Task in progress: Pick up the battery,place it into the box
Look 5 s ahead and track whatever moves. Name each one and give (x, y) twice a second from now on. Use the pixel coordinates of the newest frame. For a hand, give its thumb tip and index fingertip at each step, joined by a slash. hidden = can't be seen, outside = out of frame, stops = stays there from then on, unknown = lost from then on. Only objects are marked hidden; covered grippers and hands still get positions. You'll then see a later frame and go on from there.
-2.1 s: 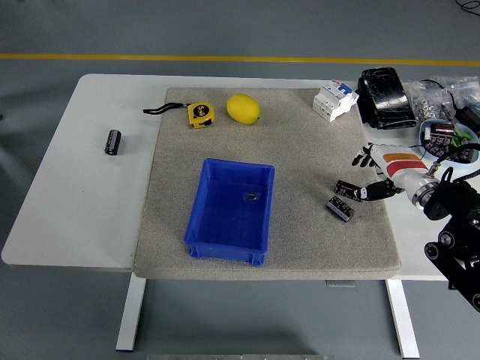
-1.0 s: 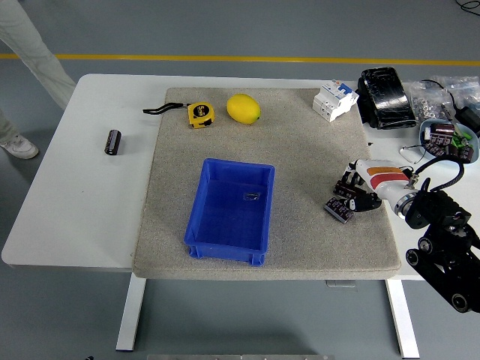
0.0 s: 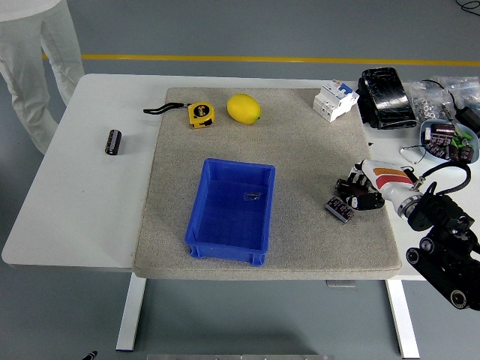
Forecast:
black cylindrical battery: (349, 190) (356, 186) (363, 182) (362, 184) (362, 185) (363, 185) (364, 186) (364, 186) (365, 187) (367, 191) (369, 193)
right hand: (347, 200)/(348, 182) (347, 193)/(347, 178) (347, 188)/(344, 176) (344, 192)/(342, 180) (337, 196)/(341, 185) (343, 196)/(348, 181) (352, 200)/(355, 183) (350, 200)/(354, 183) (355, 202)/(357, 185) (357, 207)/(360, 188) (358, 208)/(361, 189)

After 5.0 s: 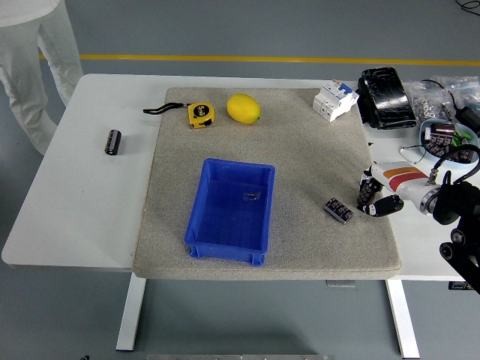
black cylindrical battery: (369, 193) (370, 191) (368, 189) (368, 189) (368, 190) (368, 191) (369, 192) (370, 191) (366, 182) (336, 161) (283, 159)
right hand: (358, 208)/(361, 189) (358, 206)/(361, 187) (356, 203)/(358, 189) (355, 202)/(357, 190) (355, 203)/(356, 189) (356, 204)/(355, 189) (357, 204)/(355, 188) (358, 203)/(355, 187) (353, 194)/(350, 177) (323, 175)/(318, 157) (273, 175)/(263, 157)

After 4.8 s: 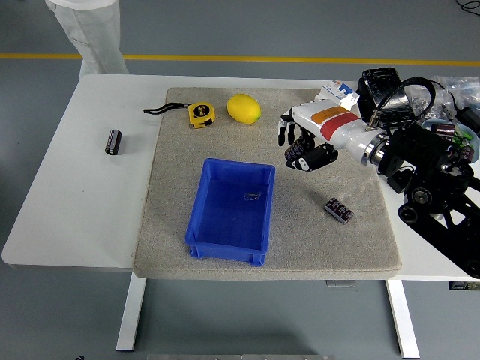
black cylindrical battery: (300, 148) (258, 176) (245, 197) stops
right hand: (287, 164)/(281, 145) (253, 192)/(238, 175) (241, 197)/(222, 167) (287, 203)/(260, 156) (321, 218)/(288, 181) (341, 225)/(305, 195) (347, 223)/(313, 198) (353, 227)/(319, 202) (353, 223)/(318, 201) (351, 219)/(323, 202) (352, 219)/(324, 203)

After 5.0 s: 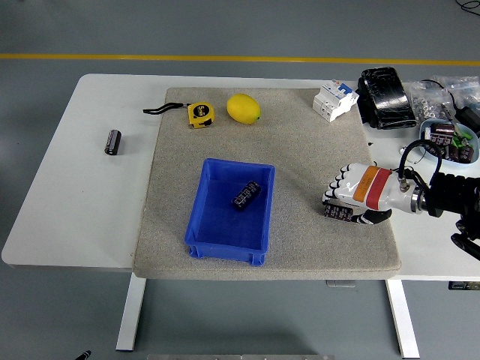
black cylindrical battery: (338, 212) (339, 212) (339, 212) (339, 212) (341, 212) (343, 212) (342, 206) (315, 182) (257, 177) (236, 203) (232, 223)
right hand: (352, 219)/(324, 203) (352, 219)/(320, 201) (352, 219)/(317, 199) (351, 222)/(316, 201) (354, 220)/(322, 204) (357, 217)/(327, 205) (356, 211)/(326, 199) (330, 188)/(300, 175) (274, 185)/(240, 168) (254, 200)/(208, 170) (251, 201)/(201, 159)

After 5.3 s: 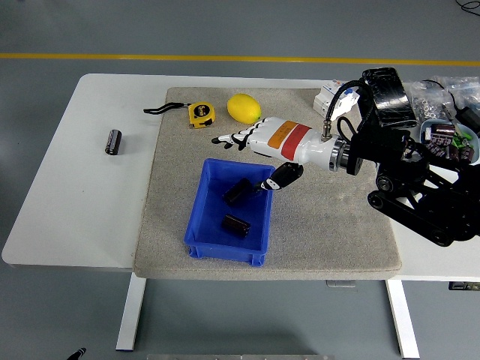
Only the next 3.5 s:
black cylindrical battery: (235, 225) (225, 240) stops
right hand: (254, 187)/(212, 141) (327, 136)/(306, 74) (415, 112)/(415, 42) outside outside outside outside outside

